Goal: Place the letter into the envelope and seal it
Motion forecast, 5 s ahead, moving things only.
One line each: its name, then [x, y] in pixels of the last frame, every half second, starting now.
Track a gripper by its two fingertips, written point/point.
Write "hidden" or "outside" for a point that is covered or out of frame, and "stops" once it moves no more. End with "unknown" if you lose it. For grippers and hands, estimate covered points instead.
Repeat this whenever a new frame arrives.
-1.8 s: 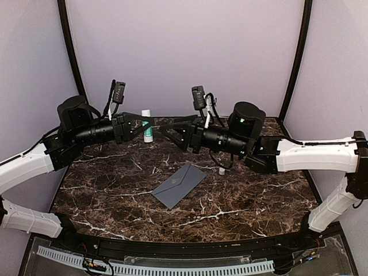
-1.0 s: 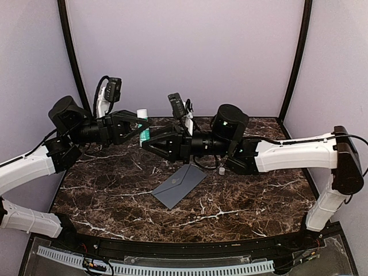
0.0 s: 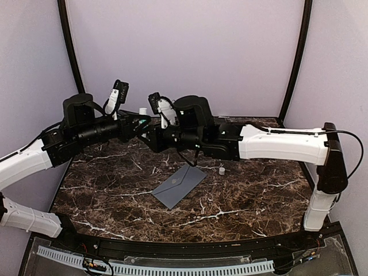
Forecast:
green and white glue stick: [143, 124] [148, 133] [150, 144] [155, 151] [156, 152] [155, 152] [155, 151] [150, 146] [143, 140] [137, 135] [137, 135]
robot's left gripper: [147, 118]/[151, 120] [150, 126]/[154, 127] [153, 139]/[156, 142] [161, 147]/[163, 151] [160, 146]/[163, 149] [160, 146]/[163, 149] [158, 148]/[165, 157] [158, 155]/[161, 158] [154, 152]/[157, 155] [139, 140]/[142, 142] [138, 141]/[141, 143]
robot's right gripper: [137, 135]/[142, 134] [144, 146]/[158, 141] [173, 125]/[183, 124] [148, 132]/[156, 132] [149, 137]/[158, 136] [151, 137]/[156, 137] [153, 136]/[156, 136] [153, 136]/[157, 135] [175, 121]/[193, 122] [212, 153]/[229, 154] [215, 170]/[228, 169]

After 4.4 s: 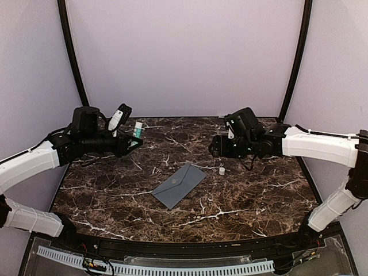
green and white glue stick: [137, 135] [137, 135] [137, 136] [137, 136] [138, 137] [151, 151] [162, 164] [166, 171] stops
small white cap: [222, 171] hidden hidden hidden hidden [206, 145] [197, 149] [186, 154] [181, 156] [178, 158] [177, 160]
robot's left gripper: [139, 140]/[142, 142] [138, 141]/[142, 143] [138, 141]/[142, 143] [139, 141]/[142, 143] [139, 142]/[143, 144] [154, 156]/[156, 160] [167, 175]/[168, 179] [168, 176]/[169, 181] stops
robot's right gripper: [210, 148]/[227, 149] [215, 169]/[228, 169] [218, 171]/[229, 171] [219, 170]/[225, 170] [219, 166]/[224, 166] [209, 144]/[212, 143] [198, 146]/[200, 147] [185, 152]/[186, 152] [181, 155]/[182, 156] [180, 158]/[181, 158] [179, 159]/[180, 159]

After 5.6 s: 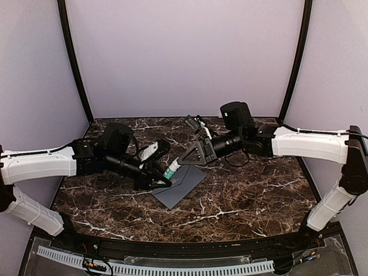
green and white glue stick: [168, 174] [168, 179] [168, 181] [167, 180] [165, 179] [162, 179] [161, 179] [162, 179] [161, 165] [162, 154] [165, 157]
small white cap: [177, 163] [177, 168] [175, 171] [174, 171] [171, 170] [168, 170] [166, 170] [166, 170] [165, 156] [165, 144] [168, 148]
robot's left gripper: [170, 179]/[171, 184] [170, 184]/[171, 188] [169, 186]/[170, 190] [170, 184]/[170, 188] [166, 184]/[168, 188] [164, 184]/[165, 187] [163, 185]/[164, 187] [163, 185]/[164, 187] [166, 178]/[167, 181] [165, 160]/[166, 163] [169, 166]/[169, 170]
robot's right gripper: [178, 163]/[179, 163] [177, 167]/[179, 167] [176, 170]/[178, 169] [174, 169]/[176, 169] [171, 171]/[172, 170] [167, 171]/[169, 171] [166, 171]/[168, 171] [165, 172]/[167, 172] [166, 169]/[169, 168] [174, 169]/[180, 166] [164, 154]/[171, 152]

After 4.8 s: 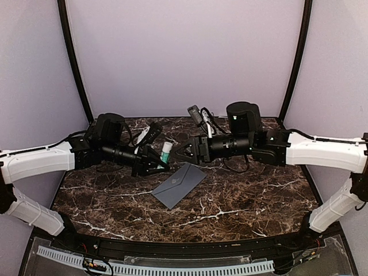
green and white glue stick: [164, 156] [165, 159] [166, 161] [166, 163] [164, 162] [163, 166] [162, 163] [161, 158] [164, 159] [166, 160] [172, 157]
small white cap: [167, 147] [168, 149] [169, 151] [169, 152] [167, 151] [166, 155] [164, 153] [164, 148] [168, 149] [170, 150] [176, 147]
robot's left gripper: [168, 164]/[169, 168] [169, 167]/[170, 171] [170, 168]/[170, 172] [169, 169]/[170, 173] [169, 169]/[169, 171] [166, 173]/[167, 175] [165, 168]/[165, 170] [165, 169]/[165, 172] [167, 165]/[168, 168] [170, 168]/[171, 172] [170, 169]/[171, 172]
robot's right gripper: [171, 154]/[179, 152] [163, 151]/[169, 149] [164, 148]/[168, 147] [164, 150]/[167, 149] [162, 150]/[165, 149] [161, 157]/[164, 156] [158, 152]/[161, 152] [160, 154]/[165, 153] [169, 152]/[180, 151] [162, 163]/[170, 161] [165, 158]/[168, 157]

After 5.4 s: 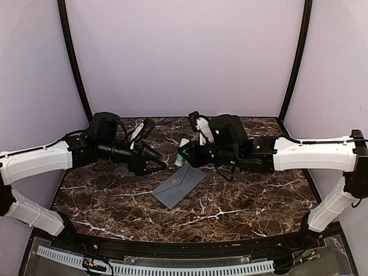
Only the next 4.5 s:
green and white glue stick: [182, 153] hidden hidden hidden hidden hidden [214, 163] stops
small white cap: [185, 143] hidden hidden hidden hidden hidden [216, 156] stops
robot's left gripper: [160, 156]/[165, 166] [131, 140]/[143, 144] [128, 141]/[141, 144] [130, 143]/[142, 146] [132, 144]/[144, 147] [132, 145]/[144, 148] [128, 142]/[141, 143] [113, 130]/[129, 127] [77, 149]/[93, 144] [76, 146]/[92, 142]
robot's right gripper: [180, 150]/[184, 149] [211, 152]/[216, 151] [212, 154]/[216, 152] [211, 157]/[215, 156] [211, 160]/[216, 159] [208, 163]/[221, 159] [207, 160]/[229, 155] [225, 128]/[247, 130] [282, 128]/[300, 135] [284, 142]/[303, 145]

